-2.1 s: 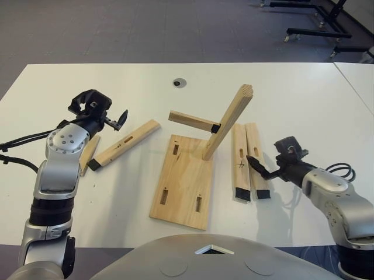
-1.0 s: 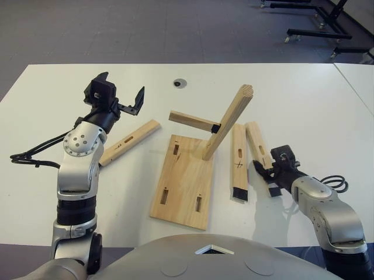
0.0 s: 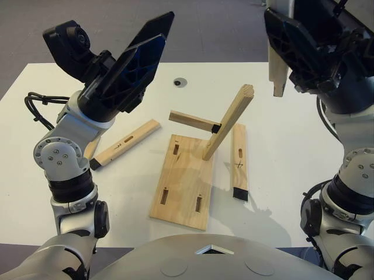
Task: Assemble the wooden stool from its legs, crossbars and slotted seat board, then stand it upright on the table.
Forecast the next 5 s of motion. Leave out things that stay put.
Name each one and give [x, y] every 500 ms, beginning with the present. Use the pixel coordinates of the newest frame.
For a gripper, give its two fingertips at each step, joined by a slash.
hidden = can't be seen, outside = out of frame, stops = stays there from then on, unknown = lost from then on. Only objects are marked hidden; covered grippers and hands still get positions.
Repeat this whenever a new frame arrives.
slotted wooden seat board: [183, 180] [183, 180] [183, 180] [183, 180] [183, 180] [183, 180] [183, 180] [183, 180] [184, 180] [191, 195] [191, 195]
wooden leg marked 1: [280, 17] [181, 49] [170, 58] [168, 58] [164, 64] [153, 80] [137, 100] [147, 108] [152, 122] [147, 135] [149, 133]
wooden leg marked 2: [228, 122] [228, 122] [228, 122] [228, 122] [228, 122] [228, 122] [228, 122] [228, 122] [228, 122] [223, 132] [223, 132]
short wooden crossbar: [195, 122] [195, 122] [195, 122] [195, 122] [195, 122] [195, 122] [195, 122] [195, 122] [196, 122] [188, 139] [188, 139]
left gripper: [173, 12]/[164, 35] [198, 31]/[197, 63] [207, 57]/[208, 86] [206, 57]/[207, 79] [200, 60]/[202, 79] [180, 76]/[183, 92] [151, 99]/[156, 111] [161, 106]/[165, 120] [167, 118]/[168, 134] [161, 132]/[161, 149] [164, 131]/[163, 146]
right gripper: [266, 9]/[295, 0] [196, 98]/[210, 66] [193, 110]/[205, 79] [192, 110]/[205, 79] [200, 106]/[215, 65] [245, 72]/[263, 35] [311, 19]/[330, 0] [296, 25]/[316, 0] [283, 33]/[304, 0] [282, 36]/[299, 0] [275, 43]/[291, 1]

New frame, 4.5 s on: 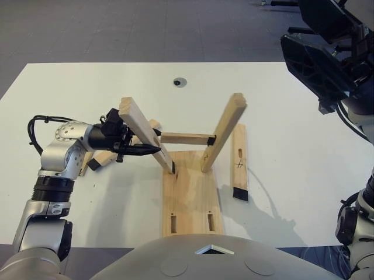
wooden leg marked 1: [147, 135] [149, 133] [151, 133] [158, 134] [157, 139] [157, 137] [157, 137] [157, 137] [158, 137] stops
wooden leg marked 2: [223, 132] [223, 132] [223, 132] [228, 133] [230, 135] [229, 134] [229, 134] [229, 134] [231, 135] stops
short wooden crossbar: [188, 139] [188, 139] [188, 139] [192, 139] [192, 144] [192, 142] [192, 142] [192, 142] [193, 145] stops
left gripper: [161, 132]/[161, 149] [164, 131]/[163, 146] [166, 131]/[164, 146] [172, 133]/[172, 148] [168, 146]/[172, 162] [165, 151]/[168, 174] [154, 142]/[158, 168] [151, 135]/[155, 161] [154, 133]/[158, 160] [150, 127]/[154, 152] [146, 111]/[151, 137]
right gripper: [282, 36]/[299, 0] [275, 43]/[291, 1] [264, 51]/[280, 5] [254, 56]/[270, 5] [251, 57]/[268, 3] [252, 54]/[271, 0] [182, 80]/[209, 16] [167, 124]/[179, 77] [171, 136]/[178, 94] [175, 117]/[191, 62] [215, 117]/[228, 76]

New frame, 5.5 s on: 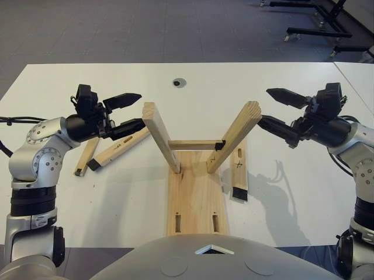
slotted wooden seat board: [196, 195] [198, 195] [203, 194] [197, 195] [197, 195] [198, 196] [202, 196] [202, 196] [198, 190] [193, 183] [189, 176]
wooden leg marked 1: [161, 137] [164, 136] [168, 136] [165, 135] [165, 135] [167, 135] [171, 136] [172, 136] [171, 129] [169, 120] [167, 111]
wooden leg marked 2: [234, 136] [234, 136] [236, 133] [234, 136] [234, 136] [236, 136] [240, 137] [241, 136] [237, 131] [233, 124] [228, 117]
short wooden crossbar: [196, 145] [197, 144] [200, 143] [198, 143] [198, 143] [200, 144] [204, 144] [204, 144] [202, 137] [199, 130] [196, 122]
left gripper: [142, 96]/[148, 121] [147, 99]/[154, 124] [152, 101]/[159, 128] [138, 82]/[150, 108] [113, 25]/[140, 44] [179, 42]/[199, 62] [179, 69]/[192, 91] [136, 93]/[127, 121] [143, 104]/[134, 128] [162, 111]/[159, 128] [182, 118]/[184, 128]
right gripper: [255, 118]/[266, 90] [253, 118]/[265, 91] [253, 117]/[267, 91] [258, 110]/[278, 84] [279, 44]/[313, 13] [207, 53]/[239, 17] [216, 89]/[240, 56] [292, 93]/[317, 73] [281, 115]/[300, 95] [250, 142]/[259, 119] [218, 169]/[217, 143]

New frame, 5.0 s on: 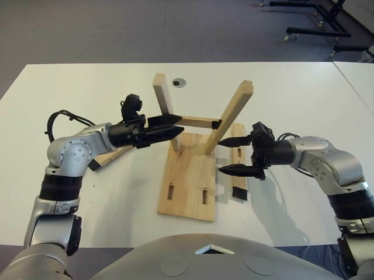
slotted wooden seat board: [189, 176] [185, 170] [186, 166] stops
wooden leg marked 1: [167, 111] [168, 106] [167, 103] stops
wooden leg marked 2: [228, 117] [227, 114] [226, 109] stops
short wooden crossbar: [196, 122] [196, 117] [195, 113] stops
short wooden crossbar: hidden [87, 155] [87, 155] [89, 156] [93, 156] [96, 157] [96, 127] [140, 51] [183, 19] [194, 23] [198, 24]
left gripper: [182, 118]/[184, 128] [150, 102]/[149, 115] [101, 111]/[113, 122] [80, 129]/[99, 136] [86, 140]/[100, 146] [93, 151]/[102, 155] [93, 127]/[101, 131] [133, 46]/[144, 59] [172, 7]/[187, 29] [183, 11]/[198, 33] [188, 15]/[202, 35]
right gripper: [218, 169]/[217, 143] [212, 167]/[214, 140] [215, 154]/[222, 131] [220, 148]/[230, 126] [223, 150]/[234, 128] [225, 153]/[239, 130] [241, 141]/[254, 118] [221, 53]/[244, 44] [184, 0]/[220, 0] [179, 0]/[214, 0] [189, 0]/[215, 0]

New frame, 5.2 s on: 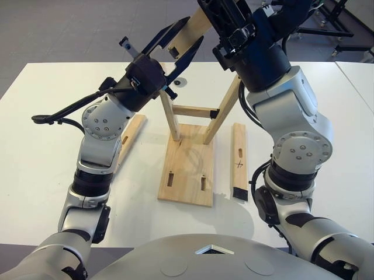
short wooden crossbar: [199, 24] [196, 27] [255, 11] [284, 51] [265, 135] [258, 138] [257, 138] [254, 138] stops
left gripper: [190, 16]/[203, 36] [188, 19]/[204, 39] [162, 18]/[185, 42] [132, 15]/[160, 38] [108, 13]/[140, 29] [120, 16]/[149, 33] stops
right gripper: [193, 0]/[215, 0] [192, 0]/[214, 0] [262, 0]/[283, 0] [294, 42]/[311, 43] [268, 112]/[280, 115] [265, 116]/[276, 118] [262, 115]/[273, 117] [259, 114]/[271, 117] stops

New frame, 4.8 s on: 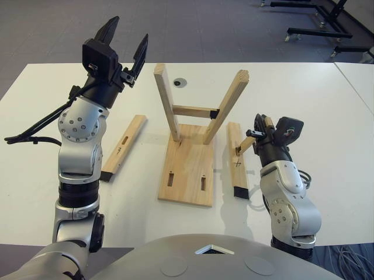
wooden leg marked 4: [237, 160] [237, 160] [237, 158] [237, 157] [237, 157] [236, 157] [236, 157] [236, 157] [239, 158] [247, 161] [251, 162]

